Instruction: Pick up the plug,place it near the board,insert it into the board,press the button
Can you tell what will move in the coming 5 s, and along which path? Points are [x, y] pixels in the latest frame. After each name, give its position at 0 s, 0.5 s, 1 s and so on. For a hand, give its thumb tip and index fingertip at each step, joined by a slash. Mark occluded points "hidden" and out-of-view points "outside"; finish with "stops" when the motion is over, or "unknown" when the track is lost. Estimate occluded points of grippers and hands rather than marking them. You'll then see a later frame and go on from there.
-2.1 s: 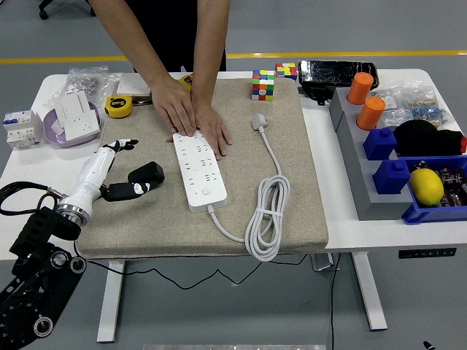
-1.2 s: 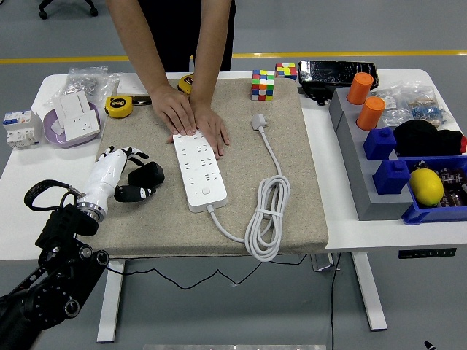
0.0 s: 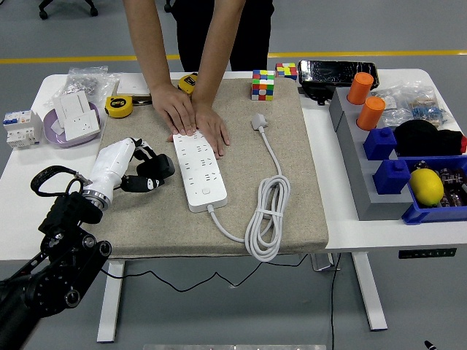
black power adapter plug: [155, 168] [176, 161] [175, 162] [175, 162] [174, 162] [174, 162] [174, 163] [174, 166] stops
white and black robot hand: [163, 182]/[155, 157] [182, 175]/[177, 149] [181, 175]/[177, 151] [180, 175]/[177, 151] [180, 175]/[177, 150] [181, 174]/[178, 149] [181, 176]/[178, 151] [181, 178]/[179, 155] [179, 179]/[178, 155] [178, 178]/[177, 154] [181, 177]/[181, 149]

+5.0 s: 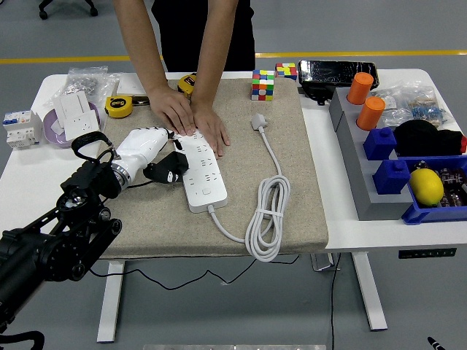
white and black robot hand: [181, 177]/[181, 149] [184, 173]/[185, 144] [189, 174]/[188, 132] [184, 150]/[168, 124] [182, 151]/[164, 136] [193, 165]/[174, 148] [203, 168]/[185, 150] [217, 172]/[199, 149] [229, 177]/[211, 152] [232, 179]/[215, 153] [236, 178]/[219, 151]

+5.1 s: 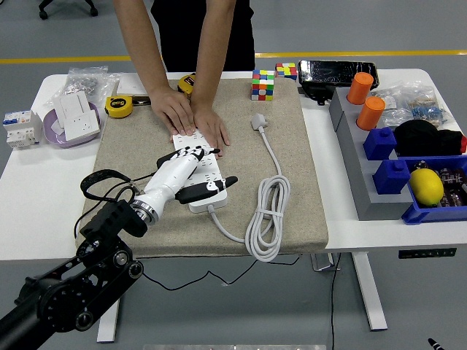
white and black robot hand: [237, 178]/[220, 151] [212, 160]/[189, 130] [203, 179]/[176, 149] [213, 184]/[188, 151] [218, 186]/[194, 153] [220, 173]/[196, 140] [201, 164]/[178, 128] [195, 191]/[187, 154] [201, 204]/[209, 178] [200, 203]/[211, 185] [196, 208]/[207, 192]

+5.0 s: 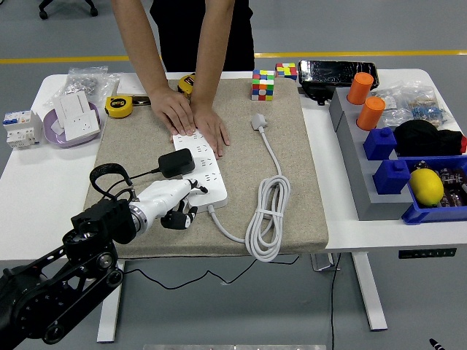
white and black robot hand: [196, 208]/[207, 192] [197, 207]/[209, 193] [196, 206]/[208, 193] [196, 207]/[208, 194] [195, 207]/[207, 193] [191, 174]/[200, 152] [180, 154]/[175, 126] [167, 139]/[146, 107] [195, 178]/[175, 125] [201, 193]/[209, 158] [202, 203]/[214, 177]

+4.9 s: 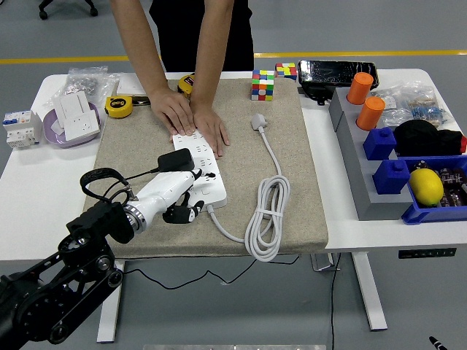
white and black robot hand: [203, 202]/[215, 176] [196, 208]/[209, 184] [196, 211]/[209, 188] [193, 213]/[207, 191] [193, 205]/[206, 182] [194, 157]/[199, 134] [205, 131]/[191, 106] [200, 152]/[186, 117] [190, 166]/[184, 132] [187, 171]/[182, 139] [185, 172]/[182, 144]

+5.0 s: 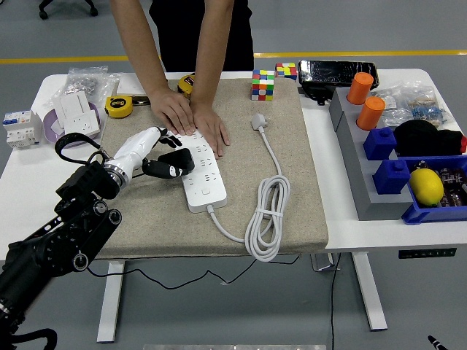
black power adapter plug: [176, 163] [176, 163] [176, 163] [176, 163] [175, 163] [171, 158] [157, 146] [144, 155] [146, 162] [146, 166] [145, 168]
white and black robot hand: [185, 172]/[182, 144] [185, 174]/[180, 150] [185, 174]/[179, 151] [185, 173]/[177, 150] [185, 174]/[176, 151] [180, 169]/[171, 146] [169, 156]/[156, 132] [156, 166]/[143, 143] [158, 173]/[145, 151] [157, 177]/[145, 156] [156, 179]/[146, 157]

